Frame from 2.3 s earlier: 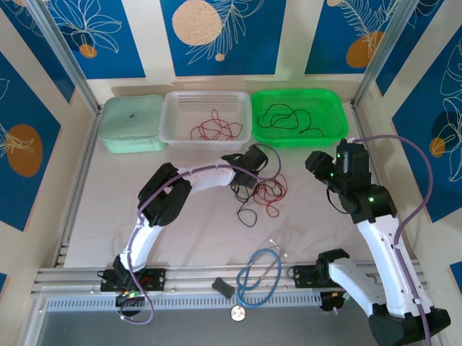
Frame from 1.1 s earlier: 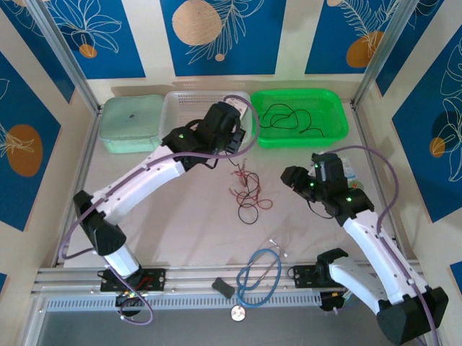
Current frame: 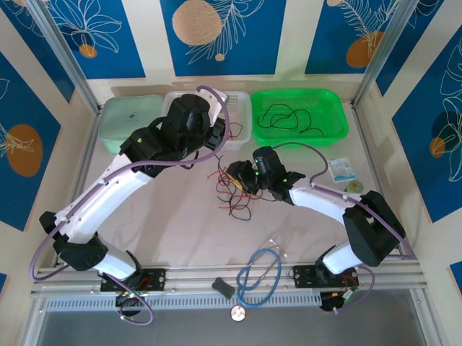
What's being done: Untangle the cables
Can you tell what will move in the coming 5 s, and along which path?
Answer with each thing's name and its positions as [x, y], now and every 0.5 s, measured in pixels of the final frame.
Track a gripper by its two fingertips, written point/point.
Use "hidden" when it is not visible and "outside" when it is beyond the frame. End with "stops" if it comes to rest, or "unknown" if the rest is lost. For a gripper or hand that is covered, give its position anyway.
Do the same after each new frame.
black cable: [224, 174] [221, 172] [219, 171] [219, 169] [217, 160] [199, 160] [186, 160] [196, 152] [234, 133] [273, 114] [273, 118]
black cable: [240, 202] [239, 202] [238, 203] [239, 202] [247, 200] [264, 197] [273, 194] stops
red cable: [227, 185] [226, 184] [224, 185] [229, 185] [252, 186] [277, 191] [289, 193] [292, 193] stops
red cable: [243, 199] [241, 197] [240, 197] [243, 197] [258, 199] [272, 205] [279, 207] stops
robot's left gripper: [219, 119]/[219, 119] [218, 118]/[218, 118] [218, 118]/[218, 118] [216, 119]/[216, 119] [185, 107]/[185, 107] [170, 102]/[170, 102] [141, 96]/[141, 96] [188, 82]/[188, 82] [244, 63]/[245, 63] [272, 40]/[273, 41] [275, 62]/[275, 62]
robot's right gripper: [229, 172]/[236, 179] [236, 154]/[242, 162] [217, 171]/[222, 177] [220, 172]/[220, 172] [261, 170]/[261, 170] [286, 178]/[286, 178] [296, 186]/[296, 186] [294, 168]/[307, 180] [302, 172]/[317, 184] [303, 179]/[319, 190] [302, 186]/[317, 197]

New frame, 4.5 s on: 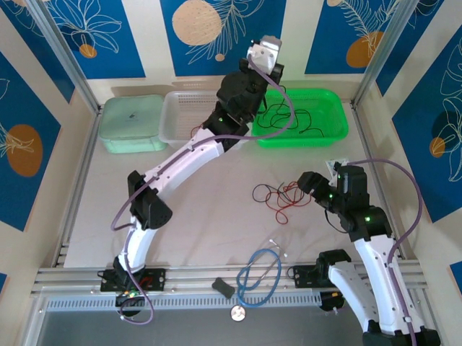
black cable: [273, 114] [273, 118] [274, 122] [274, 126] [274, 127] [273, 128] [273, 128] [274, 124] stops
robot's left gripper: [272, 40]/[273, 40] [275, 64]/[275, 64] [276, 86]/[276, 86] [278, 110]/[286, 116] [274, 110]/[294, 124] [251, 81]/[278, 96] [209, 117]/[237, 131] [193, 126]/[222, 138] [201, 153]/[225, 166] [208, 162]/[230, 175] [224, 178]/[243, 191]
robot's right gripper: [303, 179]/[319, 190] [302, 186]/[317, 197] [301, 188]/[316, 199] [300, 188]/[314, 199] [300, 187]/[313, 198] [279, 170]/[294, 176] [266, 148]/[279, 149] [273, 136]/[273, 136] [286, 110]/[288, 110] [293, 115]/[307, 119] [304, 139]/[316, 144]

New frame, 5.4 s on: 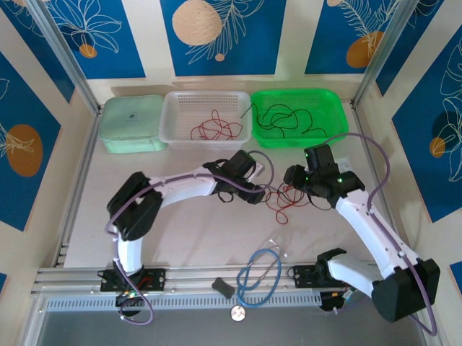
black cable: [276, 193] [275, 189] [272, 170] [272, 151] [273, 143] [274, 136] [272, 136] [271, 137] [282, 133] [294, 128] [305, 124]
robot's left gripper: [245, 186]/[260, 196] [259, 191]/[259, 191] [262, 153]/[262, 153] [254, 143]/[254, 143] [257, 117]/[257, 117] [259, 124]/[259, 124] [258, 126]/[258, 126] [256, 127]/[257, 127] [243, 121]/[243, 121] [239, 130]/[239, 130] [261, 117]/[261, 117]
robot's right gripper: [290, 176]/[302, 181] [295, 187]/[304, 192] [288, 184]/[297, 189] [278, 181]/[286, 187] [286, 186]/[293, 192] [286, 147]/[300, 144] [281, 144]/[293, 134] [282, 144]/[290, 136] [303, 129]/[303, 129] [332, 127]/[332, 127] [337, 125]/[337, 125]

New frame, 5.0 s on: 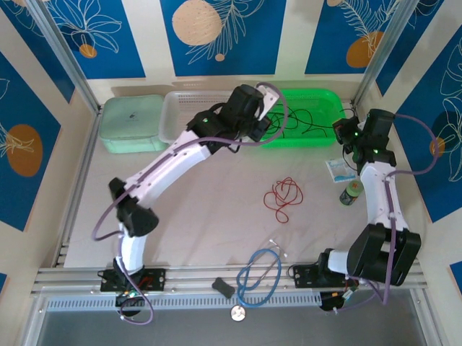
robot's left gripper: [261, 116]/[261, 116] [258, 105]/[268, 111] [262, 105]/[282, 118] [243, 99]/[266, 111] [227, 118]/[246, 123] [199, 117]/[220, 121] [198, 119]/[218, 123] [198, 119]/[218, 123] [198, 118]/[218, 123] [196, 120]/[216, 124] [187, 120]/[208, 125]
robot's right gripper: [337, 125]/[337, 125] [327, 108]/[327, 108] [315, 102]/[316, 103] [307, 99]/[318, 110] [285, 89]/[299, 96] [247, 113]/[257, 118] [251, 108]/[258, 116] [253, 98]/[259, 105] [252, 102]/[253, 104] [253, 103]/[253, 103] [278, 107]/[278, 107]

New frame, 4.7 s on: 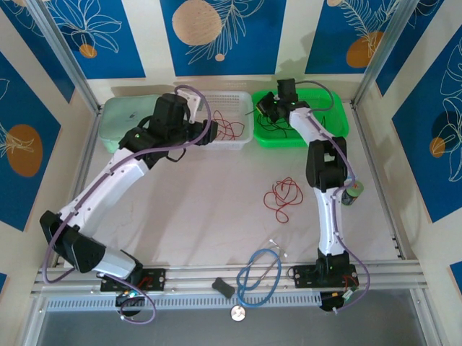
black cable: [275, 122] [282, 123] [286, 123] [283, 121] stops
red cable: [287, 191] [287, 191] [287, 191] [287, 191] [287, 191] [287, 191] [287, 191] [287, 191] [287, 191] [285, 187] [278, 177]
red cable: [279, 205] [279, 205] [279, 205] [279, 205] [279, 205] [279, 205] [279, 205] [279, 205] [279, 205] [277, 202] [273, 194]
robot's left gripper: [192, 120]/[212, 125] [186, 123]/[206, 128] [181, 124]/[202, 129] [181, 130]/[202, 135] [179, 130]/[202, 135] [175, 136]/[199, 141] [176, 143]/[199, 148] [176, 143]/[199, 148] [176, 143]/[200, 148] [178, 144]/[201, 148] [196, 147]/[216, 154]
robot's right gripper: [259, 107]/[259, 107] [284, 112]/[284, 112] [298, 117]/[306, 123] [309, 121]/[315, 126] [309, 131]/[315, 135] [291, 179]/[303, 185] [280, 186]/[285, 190] [281, 184]/[286, 186] [282, 187]/[287, 189] [284, 185]/[284, 185] [290, 145]/[290, 145]

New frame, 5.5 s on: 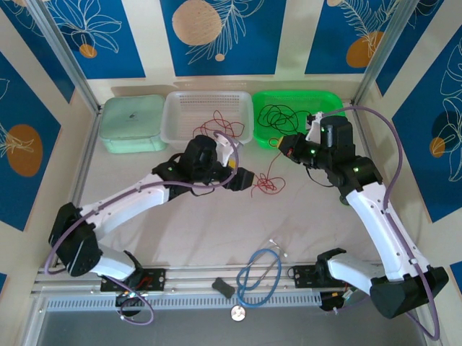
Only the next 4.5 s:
red cable: [271, 167] [269, 167] [268, 167] [269, 166] [269, 164] [263, 160] [257, 157] [300, 158] [298, 162] [245, 164]
red cable: [269, 185] [268, 186] [267, 185] [267, 185] [266, 185] [258, 192] [250, 200] [248, 201] stops
robot's left gripper: [237, 166]/[253, 176] [238, 173]/[254, 184] [238, 169]/[249, 180] [246, 174]/[250, 179] [246, 169]/[251, 174] [239, 167]/[239, 167] [213, 171]/[213, 171] [199, 178]/[199, 178] [193, 174]/[204, 179] [143, 160]/[160, 160]
robot's right gripper: [280, 143]/[281, 143] [282, 142]/[282, 142] [283, 143]/[283, 143] [285, 137]/[285, 137] [287, 139]/[287, 139] [302, 134]/[302, 134] [327, 129]/[327, 129] [334, 127]/[334, 127] [316, 123]/[316, 123] [236, 116]/[236, 116]

